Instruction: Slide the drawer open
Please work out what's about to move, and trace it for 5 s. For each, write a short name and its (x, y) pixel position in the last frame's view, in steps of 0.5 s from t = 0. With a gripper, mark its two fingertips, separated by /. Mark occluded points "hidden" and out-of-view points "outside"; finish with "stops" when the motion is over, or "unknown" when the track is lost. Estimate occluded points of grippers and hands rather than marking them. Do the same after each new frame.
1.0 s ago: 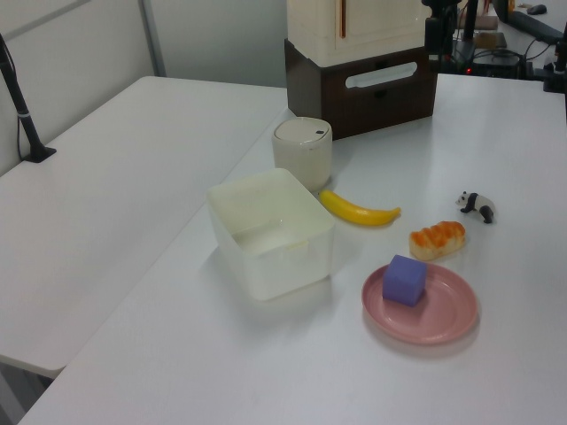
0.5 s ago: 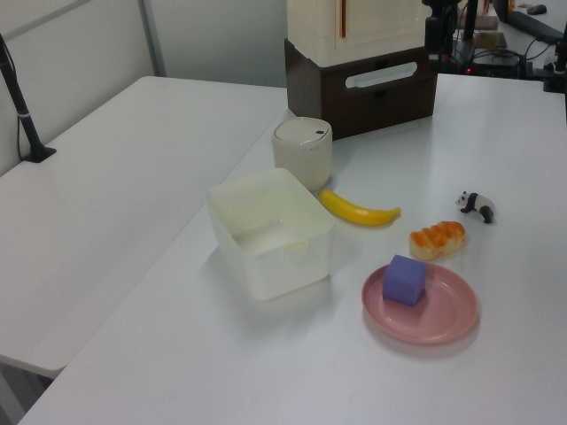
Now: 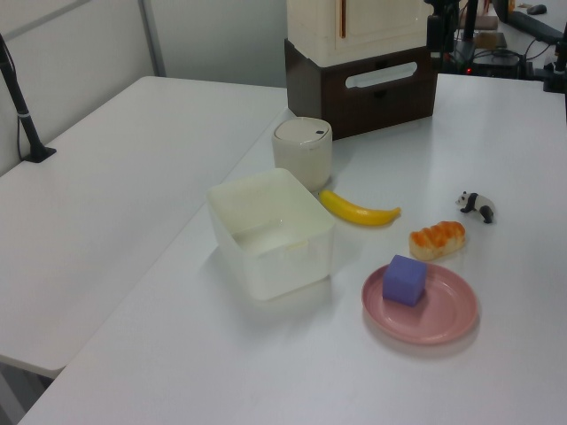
gripper: (447, 51)/(437, 67) (441, 46)/(438, 62) (410, 58)/(416, 78) (392, 66)/(405, 87) (386, 71)/(400, 92) (385, 72)/(398, 92) (386, 77)/(396, 93) (379, 74)/(388, 89) (379, 74)/(388, 88) (381, 76)/(388, 86) (382, 78)/(384, 82)

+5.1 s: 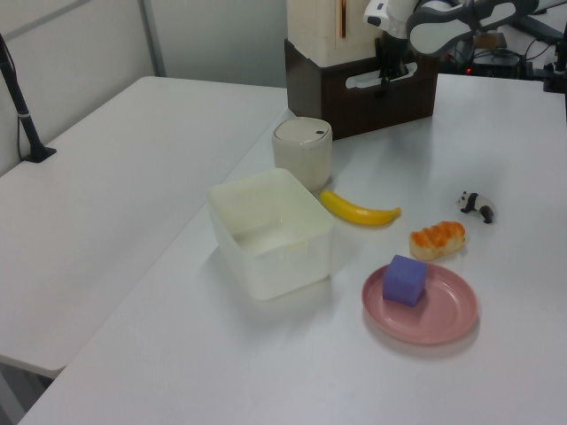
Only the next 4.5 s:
dark brown drawer with white handle: (379, 74) (379, 74) (380, 75) (384, 79) (387, 82) stops
gripper: (382, 79)/(384, 82) (382, 79)/(384, 82) (382, 80)/(384, 83) (388, 85)/(391, 88) (393, 90)/(396, 93) (396, 94)/(398, 98) (383, 91)/(397, 110) (380, 99)/(392, 123) (390, 86)/(393, 108) (403, 77)/(395, 95)

